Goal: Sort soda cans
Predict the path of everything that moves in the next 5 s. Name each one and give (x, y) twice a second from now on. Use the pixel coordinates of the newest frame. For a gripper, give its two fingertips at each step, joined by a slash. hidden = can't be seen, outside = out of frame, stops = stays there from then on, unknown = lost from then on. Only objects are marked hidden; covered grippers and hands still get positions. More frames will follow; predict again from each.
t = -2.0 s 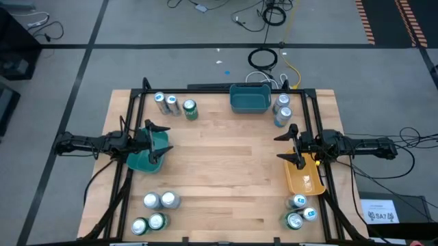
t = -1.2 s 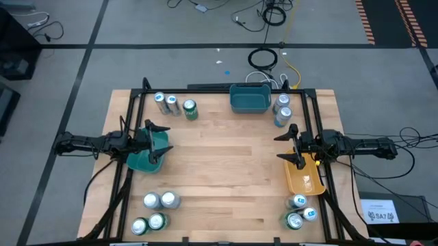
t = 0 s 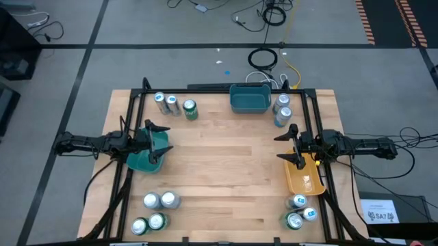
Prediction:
orange plastic tray: (305, 172) (305, 172) (305, 172) (305, 172) (304, 172) (303, 171) (302, 171) (302, 171) (302, 171) (302, 171) (282, 167)
robot's right gripper: (276, 155)/(273, 140) (276, 155)/(273, 140) (276, 155)/(273, 140) (278, 152)/(274, 138) (285, 133)/(282, 122) (266, 120)/(274, 113) (243, 116)/(253, 110) (251, 116)/(265, 111) (267, 152)/(283, 151) (273, 170)/(288, 172) (273, 169)/(274, 170)

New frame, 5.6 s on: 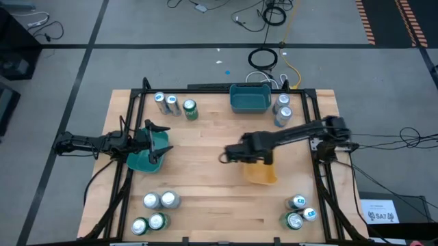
orange plastic tray: (259, 162) (231, 152) (234, 153) stops
robot's right gripper: (245, 158)/(245, 158) (217, 152)/(217, 152) (224, 153)/(224, 153) (220, 154)/(223, 154) (219, 152)/(224, 151) (222, 142)/(226, 138) (226, 142)/(228, 137) (231, 128)/(232, 117) (239, 108)/(241, 98) (246, 96)/(248, 87) (250, 109)/(251, 101)

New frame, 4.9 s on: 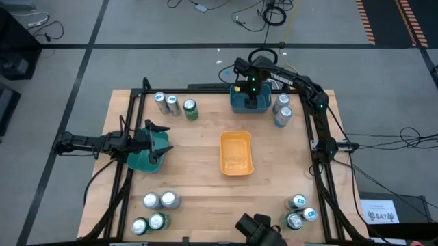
orange plastic tray: (236, 153) (236, 153) (236, 153) (236, 153) (236, 153) (236, 153) (234, 153) (226, 154) stops
dark blue plastic tray: (250, 98) (250, 98) (252, 100) (258, 107) (272, 133) (271, 150) (265, 151) (258, 153) stops
robot's right gripper: (249, 107)/(251, 99) (249, 110)/(250, 104) (248, 105)/(248, 105) (244, 111)/(244, 111) (257, 135)/(257, 135) (258, 148)/(258, 148) (251, 150)/(251, 150) (241, 153)/(241, 153) (245, 153)/(245, 153) (243, 154)/(245, 154) (241, 151)/(244, 151)

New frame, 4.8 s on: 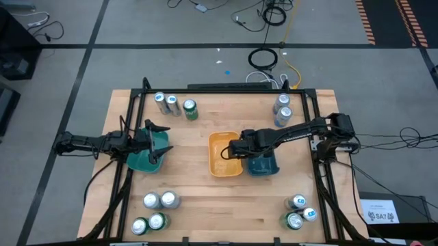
green plastic tray: (148, 150) (148, 150) (148, 150) (148, 150) (148, 150) (148, 150) (149, 151) (154, 152) (170, 154) (175, 161) (180, 161)
robot's left gripper: (171, 130)/(173, 147) (171, 130)/(173, 147) (171, 131)/(172, 144) (163, 125)/(169, 134) (157, 144)/(170, 149) (157, 152)/(171, 157) (160, 157)/(169, 159) (173, 159)/(173, 159) (188, 160)/(188, 160) (190, 161)/(190, 161) (201, 166)/(201, 166)
robot's right gripper: (242, 153)/(245, 153) (244, 150)/(247, 149) (265, 165)/(268, 164) (283, 166)/(286, 164) (287, 173)/(290, 171) (288, 175)/(291, 172) (288, 175)/(291, 173) (288, 174)/(290, 172) (289, 173)/(291, 171) (291, 178)/(294, 176) (301, 186)/(302, 183)

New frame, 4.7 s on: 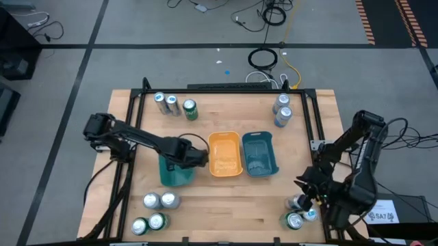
green plastic tray: (177, 163) (183, 159) (188, 158) stops
robot's left gripper: (194, 164)/(194, 164) (202, 163)/(202, 163) (204, 161)/(205, 161) (203, 163)/(205, 163) (204, 163)/(208, 163) (192, 158)/(197, 158) (198, 158)/(202, 161) (211, 149)/(213, 154) (199, 142)/(201, 147) (176, 136)/(177, 141) (176, 136)/(177, 141)
robot's right gripper: (295, 180)/(297, 177) (305, 189)/(306, 186) (310, 194)/(311, 191) (310, 194)/(311, 191) (310, 194)/(311, 191) (310, 194)/(311, 191) (309, 193)/(310, 190) (303, 189)/(305, 186) (284, 170)/(286, 168) (276, 162)/(279, 160) (274, 140)/(281, 138)

